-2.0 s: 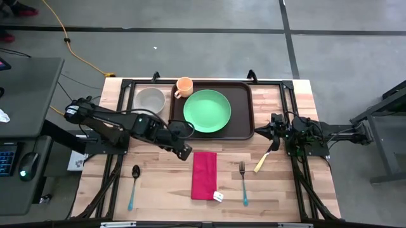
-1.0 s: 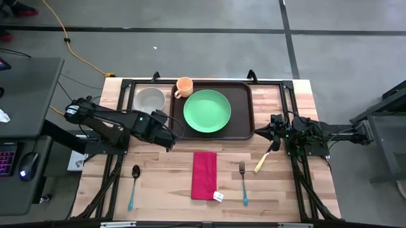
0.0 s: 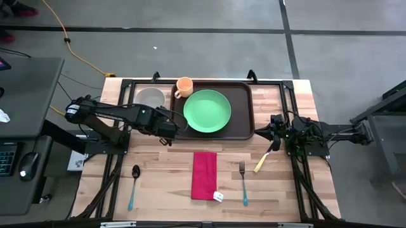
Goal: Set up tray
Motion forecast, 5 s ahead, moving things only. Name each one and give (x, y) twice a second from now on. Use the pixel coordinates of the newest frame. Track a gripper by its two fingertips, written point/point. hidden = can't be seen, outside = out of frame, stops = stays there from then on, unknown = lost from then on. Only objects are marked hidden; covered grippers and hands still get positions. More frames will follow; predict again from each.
robot's left gripper: (157, 123)/(158, 125) (155, 120)/(160, 126) (151, 119)/(157, 127) (144, 121)/(150, 128) (143, 116)/(148, 123) (146, 111)/(150, 118) (147, 109)/(151, 116) (144, 110)/(148, 117) (145, 110)/(149, 117) (149, 109)/(152, 115) (147, 112)/(150, 117)

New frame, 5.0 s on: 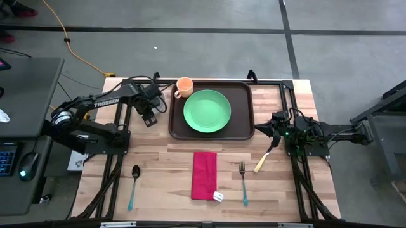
grey bowl: (150, 101) (149, 101) (147, 101) (141, 101) (140, 101) (140, 97) (154, 97) (175, 103) (193, 104) (205, 107) (212, 109)
robot's left gripper: (147, 112)/(150, 117) (148, 110)/(151, 116) (149, 112)/(150, 114) (149, 112)/(149, 113) (147, 112)/(147, 112) (146, 107)/(146, 108) (156, 107)/(156, 107) (172, 118)/(172, 118) (188, 119)/(188, 119) (200, 122)/(200, 122) (203, 125)/(203, 125)
robot's right gripper: (254, 127)/(254, 127) (254, 127)/(254, 127) (254, 127)/(254, 127) (254, 127)/(254, 127) (254, 127)/(254, 127) (254, 127)/(254, 127) (255, 124)/(255, 124) (255, 121)/(255, 121) (255, 120)/(255, 120) (254, 114)/(254, 114) (243, 107)/(243, 107)

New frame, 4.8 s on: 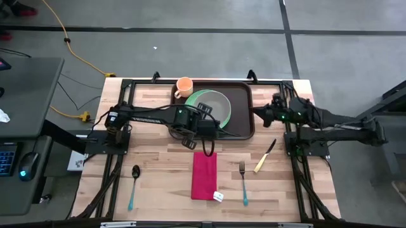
grey bowl: (212, 108) (213, 110) (214, 112) (216, 116) (218, 118) (221, 116) (220, 115) (221, 116) (221, 116) (223, 116) (225, 115)
robot's left gripper: (202, 124)/(202, 124) (203, 127)/(203, 127) (203, 127)/(203, 127) (203, 129)/(203, 129) (205, 131)/(205, 131) (209, 129)/(209, 129) (208, 129)/(208, 129) (209, 130)/(209, 130) (210, 129)/(209, 130) (208, 124)/(207, 126) (195, 124)/(194, 126)
robot's right gripper: (249, 108)/(249, 108) (234, 101)/(234, 101) (230, 101)/(230, 101) (229, 101)/(231, 100) (233, 102)/(235, 101) (230, 105)/(232, 104) (229, 107)/(231, 106) (230, 105)/(230, 105) (232, 104)/(232, 104) stops

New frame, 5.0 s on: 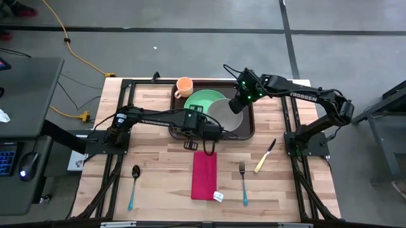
grey bowl: (225, 115) (225, 115) (224, 115) (222, 113) (217, 110) (213, 108) (211, 106) (211, 104) stops
robot's left gripper: (195, 124)/(194, 126) (191, 128)/(191, 130) (189, 126)/(189, 129) (175, 120)/(176, 123) (170, 117)/(171, 119) (169, 116)/(170, 118) (170, 118)/(171, 119) (169, 119)/(170, 121) (165, 120)/(165, 121) (163, 122)/(163, 124) (162, 124)/(162, 126)
robot's right gripper: (233, 104)/(233, 104) (233, 105)/(233, 105) (233, 105)/(233, 105) (230, 102)/(230, 102) (226, 99)/(226, 99) (222, 98)/(222, 98) (221, 97)/(221, 97) (220, 96)/(220, 96) (221, 94)/(221, 94) (219, 96)/(219, 96) (219, 99)/(219, 99)

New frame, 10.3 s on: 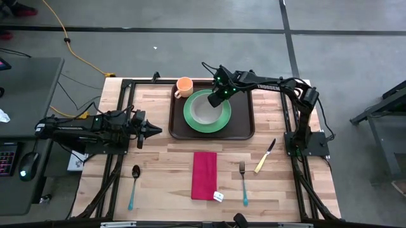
robot's right gripper: (215, 99)/(215, 99) (215, 98)/(215, 98) (214, 99)/(214, 99) (214, 99)/(216, 97) (214, 98)/(216, 97) (214, 95)/(216, 93) (219, 91)/(221, 89) (225, 89)/(227, 87) (232, 87)/(234, 85) (244, 90)/(246, 88) (255, 98)/(256, 95)

